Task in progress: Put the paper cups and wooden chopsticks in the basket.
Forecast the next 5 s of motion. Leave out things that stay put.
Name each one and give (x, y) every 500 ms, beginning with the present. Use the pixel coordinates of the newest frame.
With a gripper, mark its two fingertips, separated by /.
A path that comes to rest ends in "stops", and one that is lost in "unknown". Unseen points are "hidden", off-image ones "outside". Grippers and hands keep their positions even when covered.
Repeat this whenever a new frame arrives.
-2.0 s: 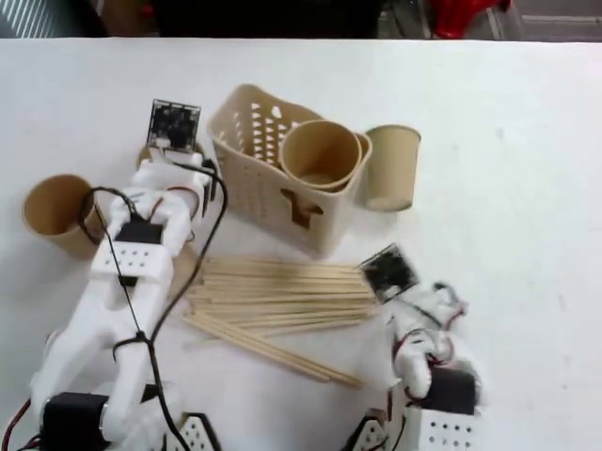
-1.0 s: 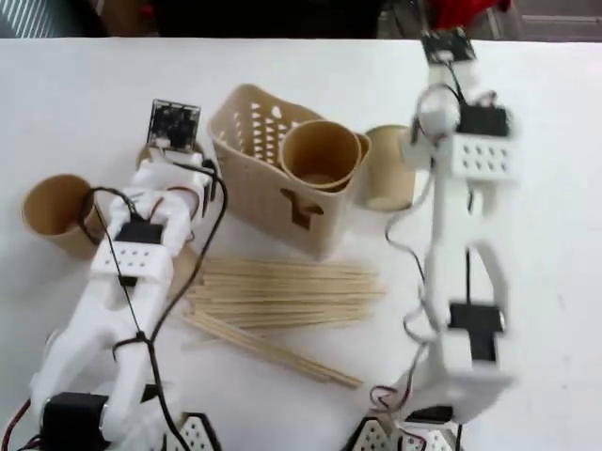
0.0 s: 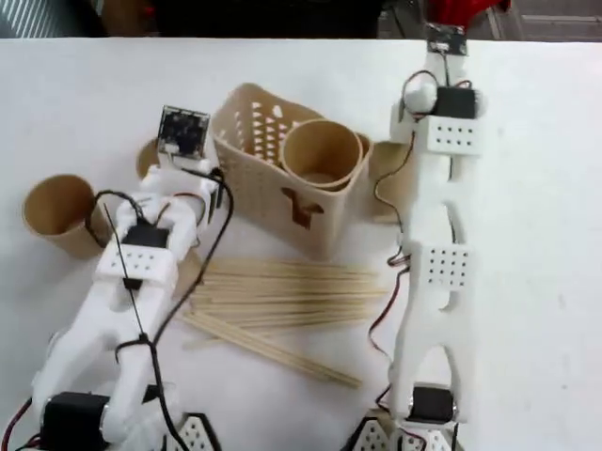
brown paper cup: (399, 183) (413, 202) (399, 232) (385, 250) (381, 247) (375, 246) (369, 245) (368, 243) (368, 243) (363, 228) (354, 202)
right gripper: (403, 143)/(426, 147) (434, 162)/(449, 164) (412, 192)/(426, 198) (386, 235)/(402, 243) (391, 238)/(407, 241) (385, 238)/(402, 243) (386, 237)/(402, 242) (393, 236)/(408, 238) (388, 238)/(404, 241) (383, 223)/(402, 224) (381, 197)/(402, 194)

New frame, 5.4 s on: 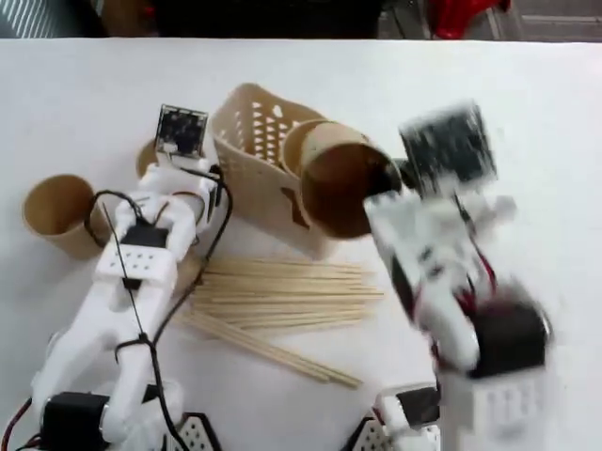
brown paper cup: (346, 181) (328, 155) (320, 152) stops
brown paper cup: (67, 215) (67, 215) (67, 215) (67, 215) (67, 215) (68, 215) (69, 215) (67, 200) (59, 144) (136, 128) (268, 138)
left gripper: (186, 202)/(198, 205) (186, 202)/(198, 205) (186, 202)/(198, 205) (158, 181)/(180, 170) (124, 176)/(152, 158) (81, 194)/(108, 181) (39, 213)/(63, 204) (35, 210)/(46, 206) (19, 153)/(30, 149) (94, 132)/(105, 131) (229, 136)/(239, 139)
right gripper: (379, 177)/(402, 169) (359, 141)/(377, 137) (352, 144)/(378, 134) (351, 220)/(371, 211) (353, 268)/(369, 260) (360, 272)/(374, 265) (366, 276)/(380, 270) stops

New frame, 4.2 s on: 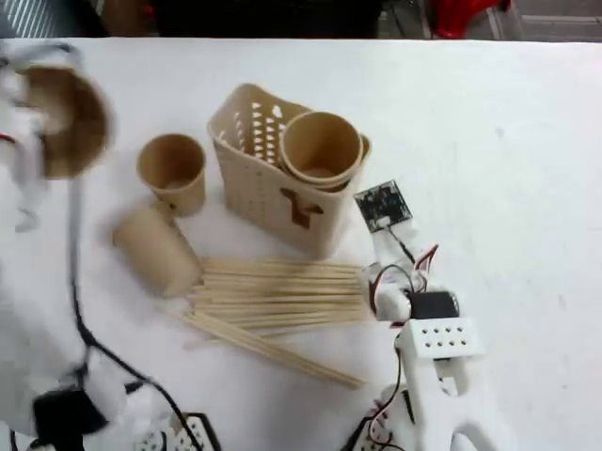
brown paper cup: (56, 122) (189, 132) (321, 142) (322, 147) stops
brown paper cup: (173, 174) hidden hidden (173, 174) (173, 174) (173, 174) (173, 174) (173, 122) (174, 58) (222, 74) (283, 110)
left gripper: (13, 130)/(24, 126) (148, 134)/(159, 134) (283, 138)/(293, 143) (277, 140)/(322, 150) (103, 131)/(149, 125) (86, 143)/(129, 135) (131, 165)/(160, 161) (134, 125)/(154, 124) (126, 69)/(138, 69) (176, 83)/(186, 85) (240, 115)/(250, 118)
right gripper: (368, 277)/(381, 272) (368, 277)/(381, 272) (368, 277)/(381, 272) (368, 277)/(381, 272) (368, 277)/(381, 272) (368, 277)/(381, 272) (368, 277)/(381, 272) (369, 276)/(382, 271) (371, 275)/(384, 270) (374, 272)/(387, 266) (377, 267)/(390, 263)

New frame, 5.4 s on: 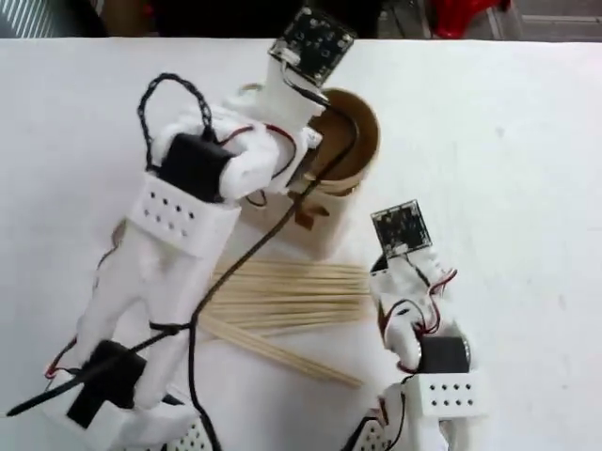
brown paper cup: (158, 250) (158, 250) (158, 250) (158, 250) (159, 251) (160, 251) (161, 252) (159, 253) (160, 252) (160, 252) (141, 251)
left gripper: (292, 140)/(301, 145) (275, 133)/(307, 144) (245, 130)/(280, 143) (111, 171)/(144, 189) (110, 184)/(141, 200) (110, 197)/(138, 210) (109, 210)/(134, 221) (86, 177)/(101, 182) (91, 198)/(111, 208) (119, 240)/(154, 255) (122, 245)/(162, 256)

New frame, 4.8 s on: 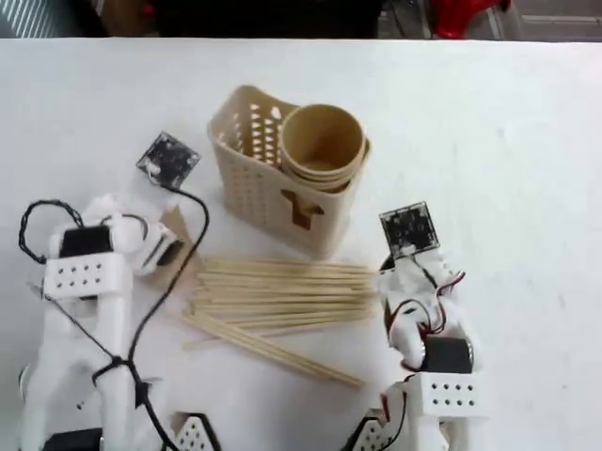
brown paper cup: (161, 252) (111, 249) (60, 257) (49, 260) (44, 261) (42, 263) (34, 272) (8, 136) (222, 62) (289, 73) (319, 97)
left gripper: (137, 244)/(179, 256) (99, 247)/(136, 255) (46, 241)/(81, 247) (27, 206)/(63, 211) (23, 194)/(68, 200) (33, 225)/(82, 241) (39, 235)/(56, 239) (9, 136)/(33, 143) (224, 90)/(263, 75) (293, 88)/(317, 90) (327, 111)/(348, 117)

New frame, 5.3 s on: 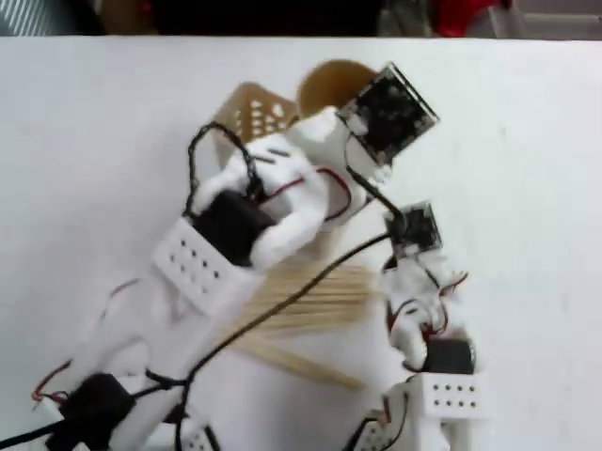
brown paper cup: (337, 111) (327, 113) (312, 109) (306, 89) (314, 112) (320, 131) (323, 143) stops
left gripper: (348, 124)/(366, 133) (337, 122)/(356, 131) (320, 111)/(342, 116) (305, 94)/(341, 96) (304, 93)/(348, 92) (304, 108)/(351, 105) (304, 137)/(352, 127) (302, 131)/(348, 125) (304, 127)/(347, 126) (279, 101)/(324, 95) (254, 75)/(303, 66)

